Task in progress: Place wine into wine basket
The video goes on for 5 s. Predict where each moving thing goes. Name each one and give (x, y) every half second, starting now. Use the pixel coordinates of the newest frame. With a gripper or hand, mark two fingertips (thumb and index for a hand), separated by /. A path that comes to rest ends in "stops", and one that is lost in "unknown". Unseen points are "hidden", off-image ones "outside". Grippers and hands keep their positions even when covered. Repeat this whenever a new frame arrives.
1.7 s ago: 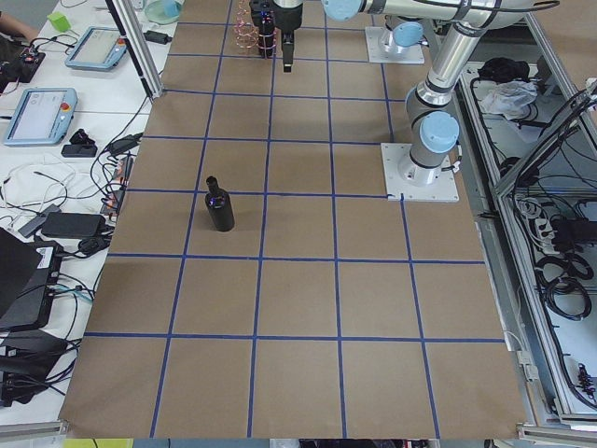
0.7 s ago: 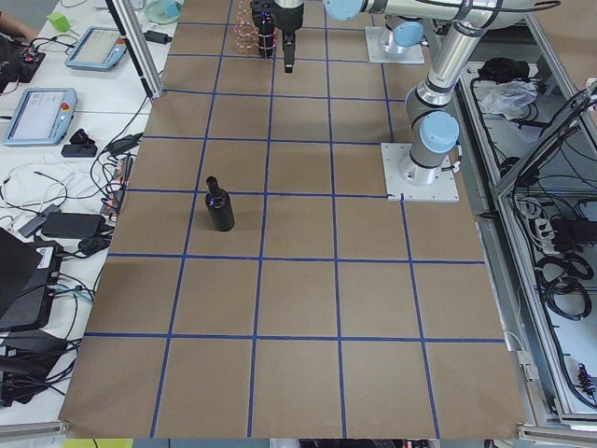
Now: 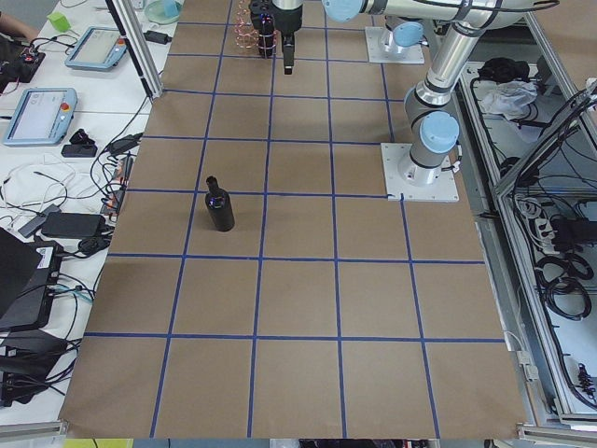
robot's left gripper: (288, 74)/(287, 55) (287, 75)/(285, 55) (280, 83)/(277, 63) (252, 126)/(253, 104) (223, 163)/(229, 138) (213, 188)/(219, 162) (209, 200)/(215, 175) (210, 201)/(215, 178) (213, 201)/(217, 182) (214, 200)/(217, 184) (214, 197)/(216, 188)

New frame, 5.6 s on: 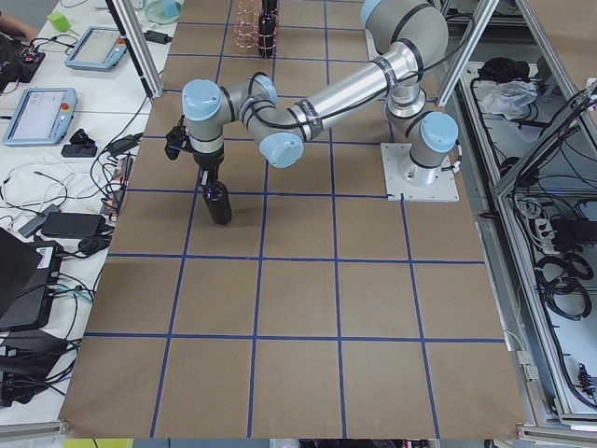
dark wine bottle: (216, 199) (216, 165) (233, 131) (254, 98) (267, 96) (279, 97) (288, 97) (292, 97) stops
human hand: outside outside outside (53, 25)/(62, 12) (49, 25)/(61, 11) (45, 24)/(59, 11) stops
robot's left gripper: (212, 187)/(214, 178) (212, 145)/(214, 137) (230, 102)/(231, 94) (252, 80)/(252, 73) (274, 78)/(274, 71) (284, 81)/(284, 75) (286, 83)/(286, 77) (288, 83)/(288, 77) (288, 84)/(288, 72) (283, 74)/(283, 55) (261, 63)/(261, 43)

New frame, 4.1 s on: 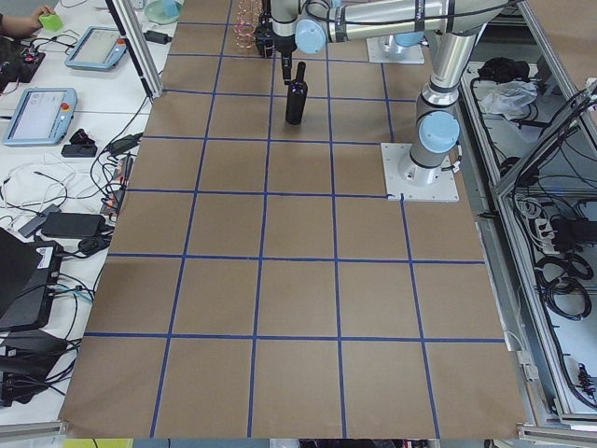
robot's left gripper: (288, 84)/(288, 70) (280, 70)/(280, 52) (258, 65)/(259, 45) (256, 75)/(258, 55) (261, 83)/(263, 64) (265, 81)/(267, 62) (266, 79)/(267, 60) stops
robot's right gripper: outside outside outside outside (266, 5)/outside (266, 35)/(277, 24) (272, 64)/(284, 52) (280, 75)/(291, 62) (287, 78)/(297, 66) (289, 79)/(297, 68) (291, 80)/(296, 74)

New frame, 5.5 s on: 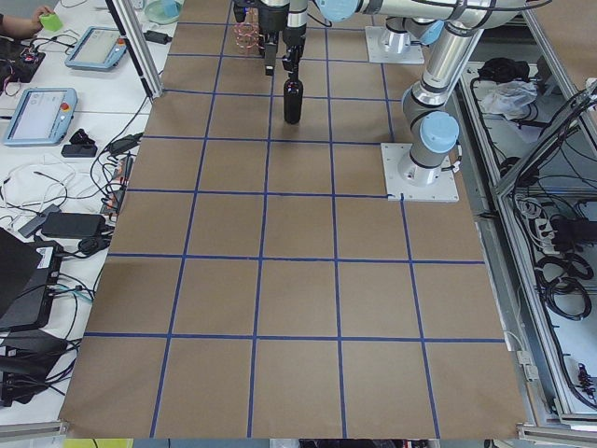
dark wine bottle: (293, 97) (297, 67) (301, 36) (304, 13) (305, 2) hidden hidden hidden hidden hidden hidden
robot's left gripper: (269, 76)/(271, 56) (269, 76)/(271, 56) (269, 76)/(271, 56) (271, 76)/(272, 56) (276, 74)/(277, 55) (283, 72)/(283, 52) stops
robot's right gripper: (291, 78)/(295, 73) (289, 56)/(293, 51) (298, 23)/(300, 18) outside outside outside outside outside outside outside outside

